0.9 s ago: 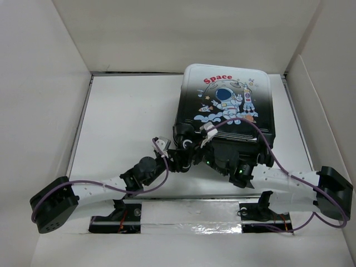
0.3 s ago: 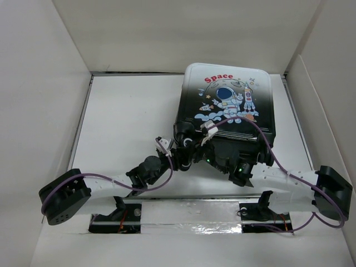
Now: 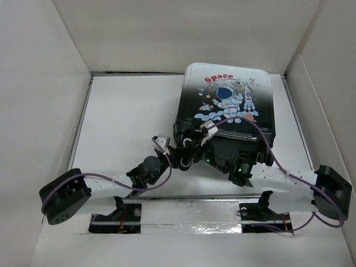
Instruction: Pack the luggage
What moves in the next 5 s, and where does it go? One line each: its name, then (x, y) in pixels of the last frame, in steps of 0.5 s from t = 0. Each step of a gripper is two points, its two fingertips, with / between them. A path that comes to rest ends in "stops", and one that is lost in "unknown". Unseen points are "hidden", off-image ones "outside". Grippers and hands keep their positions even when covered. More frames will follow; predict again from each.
black and white astronaut-print suitcase: (226, 116) (226, 115) (227, 114) (227, 115) (227, 116) (228, 117) (228, 117) (231, 116) (231, 116) (234, 118) (234, 118)
robot's left gripper: (181, 148)/(181, 148) (180, 149)/(186, 150) (183, 147)/(184, 147) (183, 146)/(183, 146) (166, 139)/(166, 139) (170, 144)/(170, 144) (180, 151)/(180, 151) (186, 147)/(186, 147) (192, 150)/(192, 150) (200, 155)/(200, 155) (200, 156)/(200, 156)
robot's right gripper: (176, 148)/(185, 142) (176, 147)/(186, 141) (177, 145)/(186, 140) (175, 144)/(185, 139) (187, 154)/(195, 148) (196, 157)/(196, 157) (178, 165)/(191, 153) (183, 156)/(197, 147) (191, 153)/(205, 148) (187, 152)/(202, 146) (186, 148)/(201, 143)

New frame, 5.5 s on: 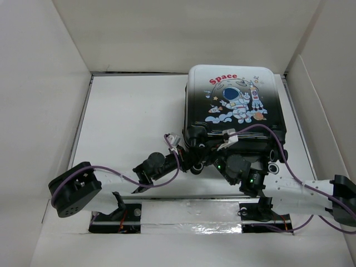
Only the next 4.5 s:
black and white astronaut-print suitcase: (234, 117) (234, 117) (233, 117) (233, 117) (236, 115) (236, 115) (234, 121) (232, 123) (209, 127) (204, 125)
robot's left gripper: (199, 156)/(199, 156) (192, 152)/(193, 153) (190, 155)/(195, 157) (185, 154)/(194, 156) (190, 151)/(197, 152) (191, 148)/(192, 148) (171, 139)/(171, 139) (162, 132)/(162, 132) (131, 123)/(143, 118) (116, 120)/(130, 115)
robot's right gripper: (190, 147)/(199, 144) (190, 147)/(200, 143) (188, 147)/(199, 142) (188, 147)/(198, 141) (189, 144)/(200, 139) (190, 145)/(200, 140) (195, 156)/(204, 150) (191, 163)/(199, 154) (153, 155)/(161, 145) (216, 126)/(235, 110)

